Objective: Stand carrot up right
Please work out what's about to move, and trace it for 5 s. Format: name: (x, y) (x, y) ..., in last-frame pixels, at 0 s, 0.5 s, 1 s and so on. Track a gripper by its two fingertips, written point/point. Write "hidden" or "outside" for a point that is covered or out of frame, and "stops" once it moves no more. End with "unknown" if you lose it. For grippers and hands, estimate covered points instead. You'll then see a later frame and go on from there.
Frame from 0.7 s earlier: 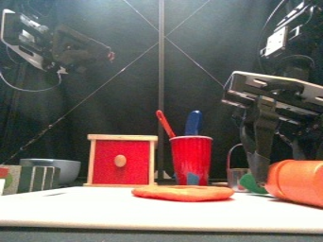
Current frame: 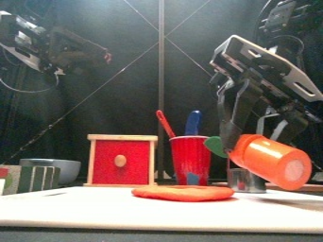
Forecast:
orange toy carrot with green leaf: (265, 160) (243, 140) (220, 119) (201, 107) (192, 124) (186, 131) (181, 140) (177, 144) (175, 148) (174, 149) (176, 148)
left gripper: (108, 55)/(107, 61) (114, 56)/(113, 62) (119, 57)/(119, 63) (124, 58)/(123, 64) (124, 60)/(124, 66) (124, 61)/(124, 67) (124, 62)/(124, 68) (124, 63)/(124, 69) (124, 64)/(124, 70) stops
right gripper: (227, 153)/(256, 152) (214, 132)/(236, 132) (201, 111)/(217, 112) (188, 98)/(199, 99) (179, 112)/(189, 114) (172, 119)/(181, 121) (166, 129)/(176, 131) (162, 135)/(172, 136) (160, 139)/(170, 140) (158, 144)/(168, 144) (161, 148)/(172, 147)

